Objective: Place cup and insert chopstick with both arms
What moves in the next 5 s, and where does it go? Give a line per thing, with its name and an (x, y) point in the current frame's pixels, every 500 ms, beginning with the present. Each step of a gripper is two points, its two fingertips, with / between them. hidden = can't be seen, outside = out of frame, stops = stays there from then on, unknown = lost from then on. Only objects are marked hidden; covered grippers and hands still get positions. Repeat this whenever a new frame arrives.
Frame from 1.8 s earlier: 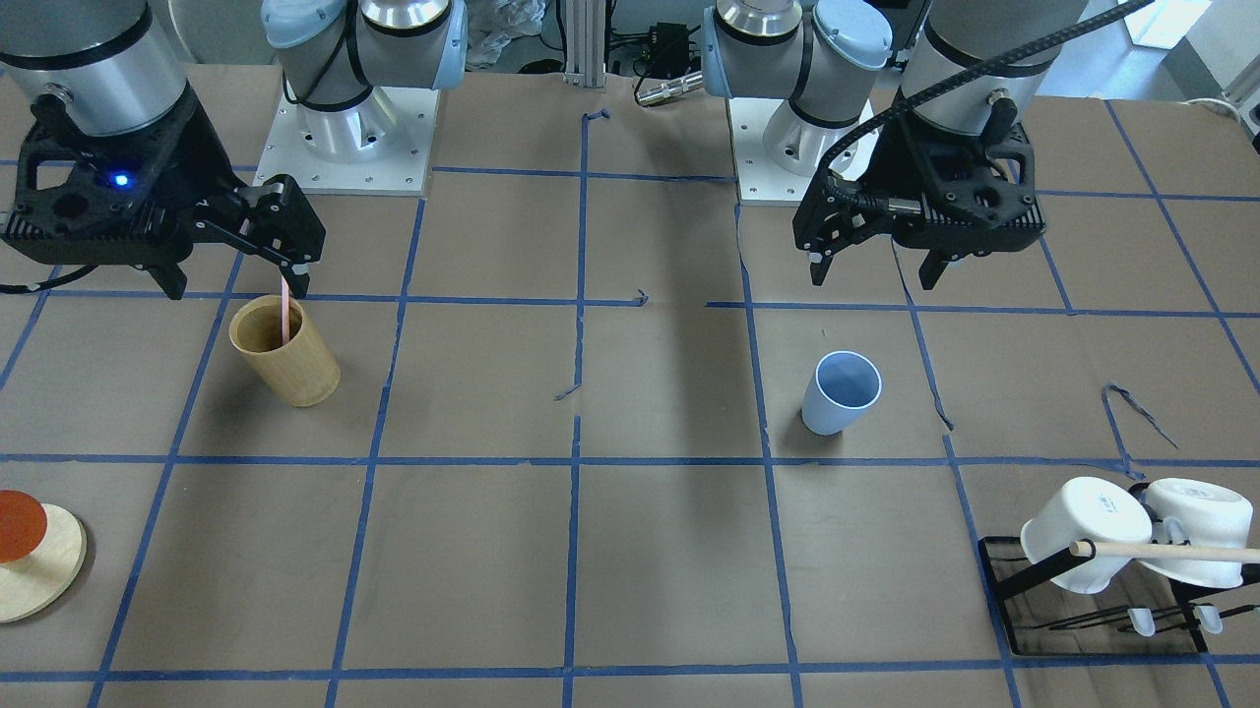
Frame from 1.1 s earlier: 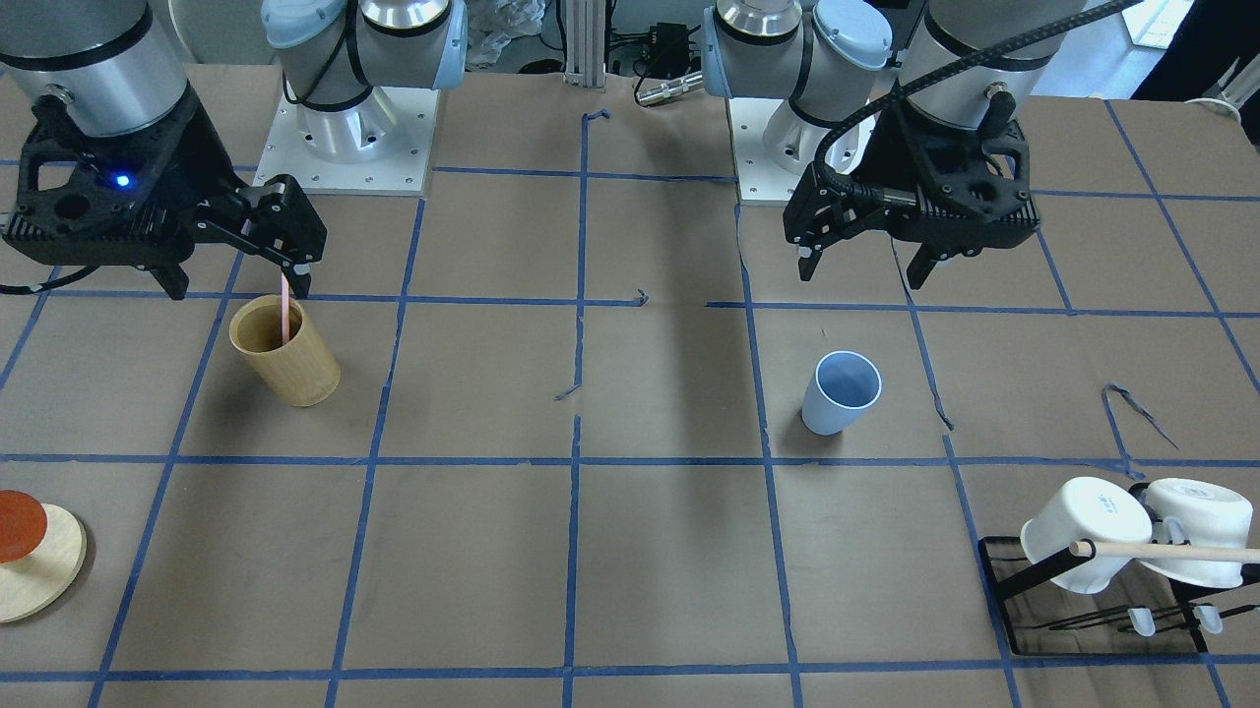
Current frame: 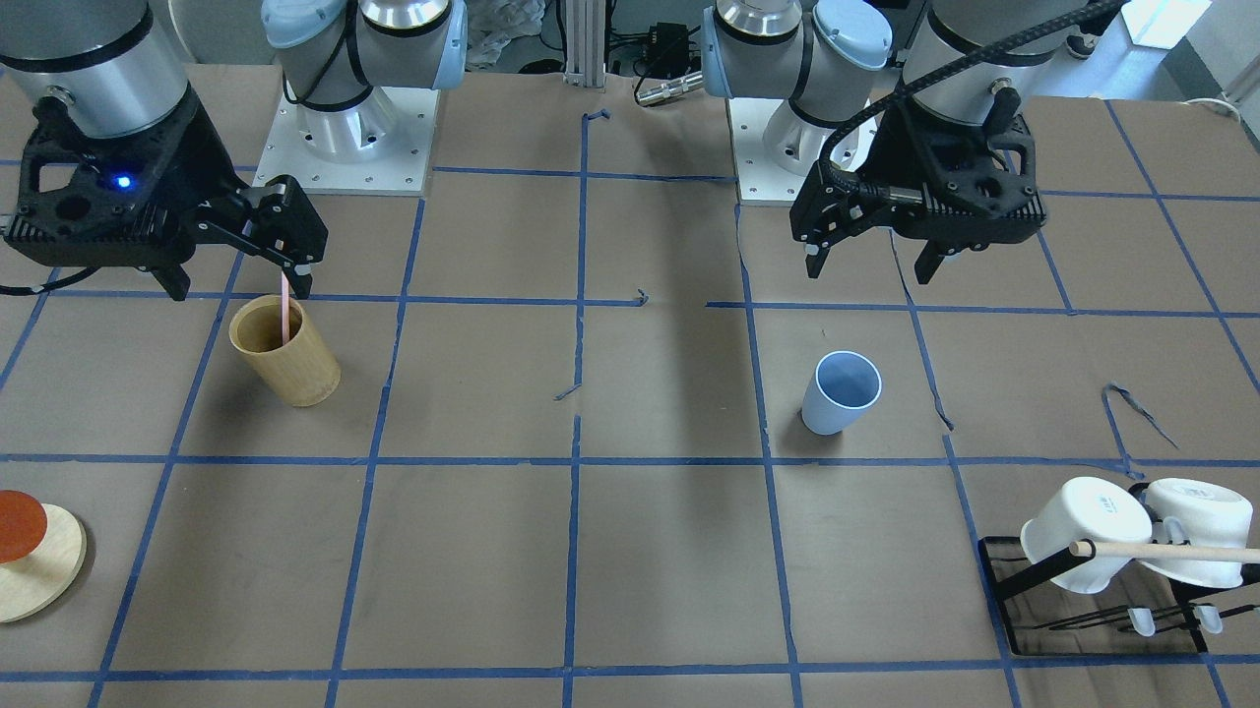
light blue cup: (841, 393) (841, 393) (841, 393) (841, 393) (836, 392) (829, 389) (815, 387) (765, 384) (654, 391) (585, 400) (578, 413)
robot's left gripper: (914, 276)/(816, 272) (915, 277)/(816, 273) (943, 314)/(852, 306) (930, 377)/(855, 363) (911, 388)/(843, 375) (889, 386)/(843, 377) (847, 383)/(844, 383) (745, 372)/(741, 372) (637, 375)/(633, 375) (600, 403)/(596, 403) (598, 413)/(594, 413)

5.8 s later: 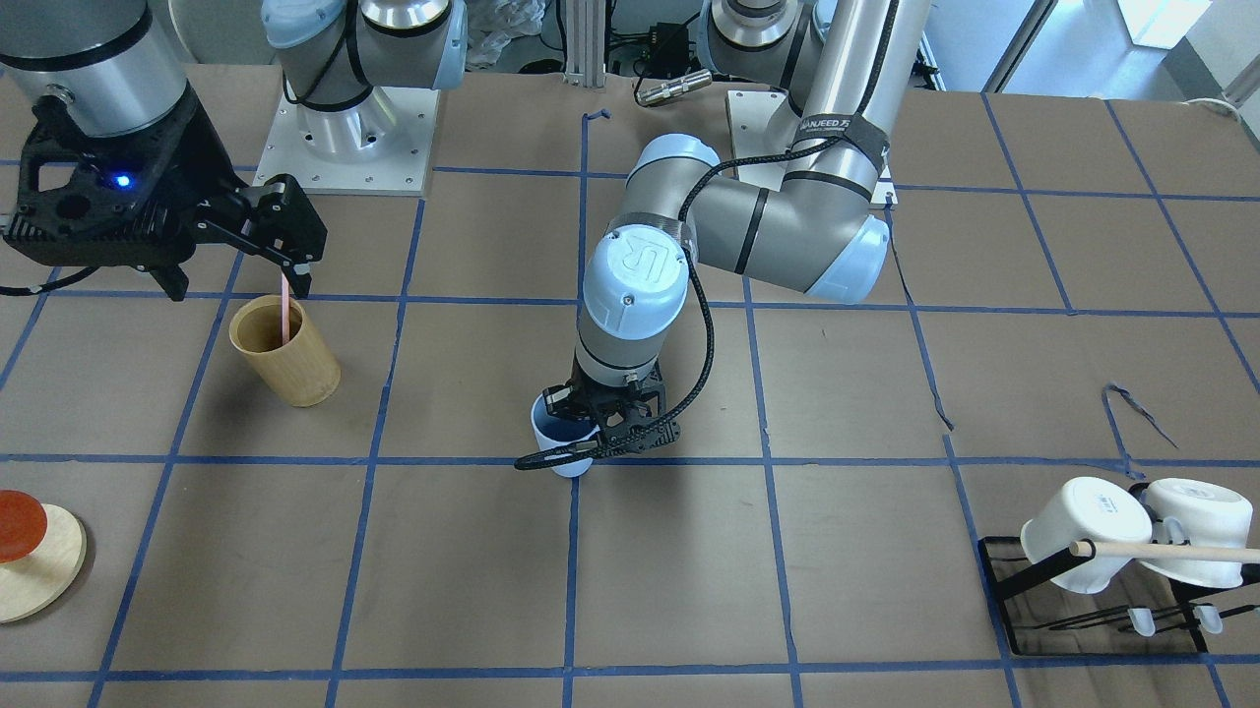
pink chopstick: (286, 328) (286, 328) (286, 328) (286, 328) (286, 328) (282, 325) (278, 320) (274, 316) (276, 298) (278, 276) (308, 270)
robot's left gripper: (602, 419)/(596, 421) (643, 415)/(585, 428) (793, 408)/(704, 414) (888, 322)/(791, 315) (898, 310)/(800, 300) stops
robot's right gripper: (304, 293)/(193, 296) (304, 292)/(194, 295) (302, 267)/(199, 265) (320, 244)/(229, 239) (332, 243)/(251, 236) (315, 244)/(269, 240) (283, 242)/(278, 241) (276, 240)/(271, 239) (233, 168)/(227, 167) (239, 141)/(233, 140) (280, 205)/(273, 205)

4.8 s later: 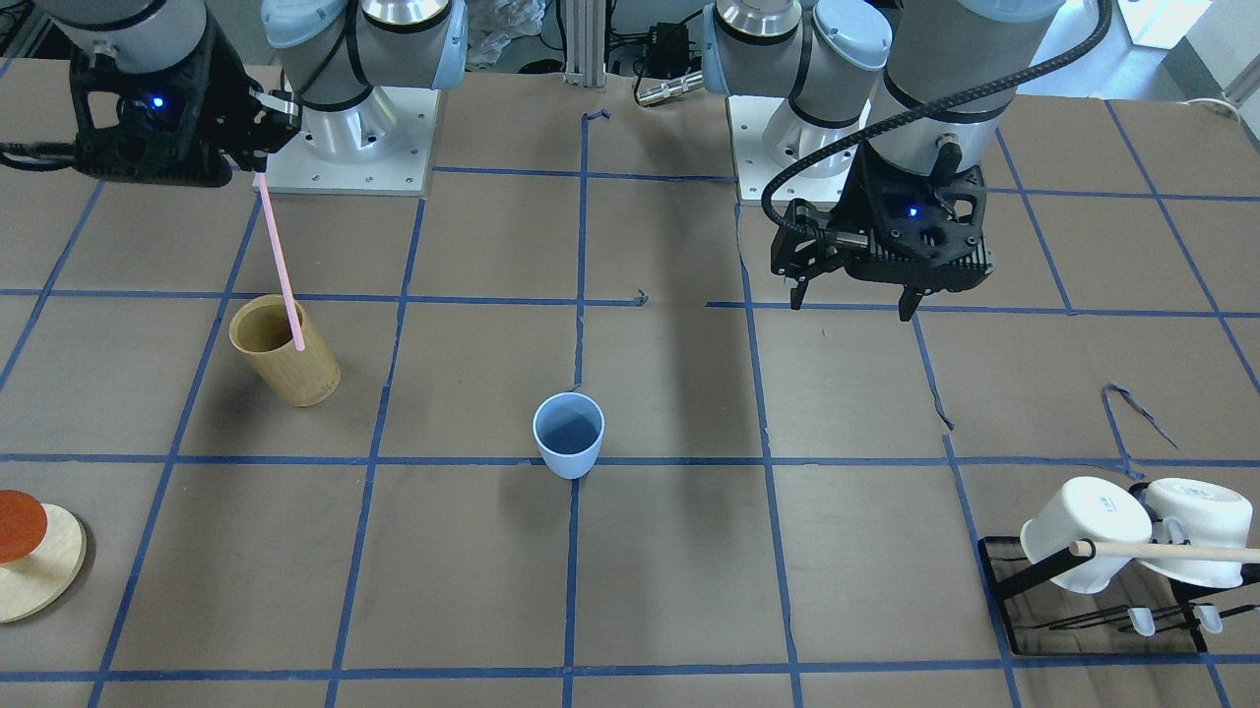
pink chopstick: (280, 262) (373, 289) (467, 317) (540, 342) (544, 359) (548, 376) (551, 389) stops
robot's right gripper: (270, 184)/(264, 184) (314, 246)/(308, 245) (449, 242)/(444, 241) (534, 273)/(529, 271) (543, 299)/(538, 298) (554, 303)/(516, 293) (544, 291)/(458, 271) (437, 238)/(333, 232) (407, 286)/(296, 292) (388, 304)/(273, 308) (360, 316)/(246, 310)

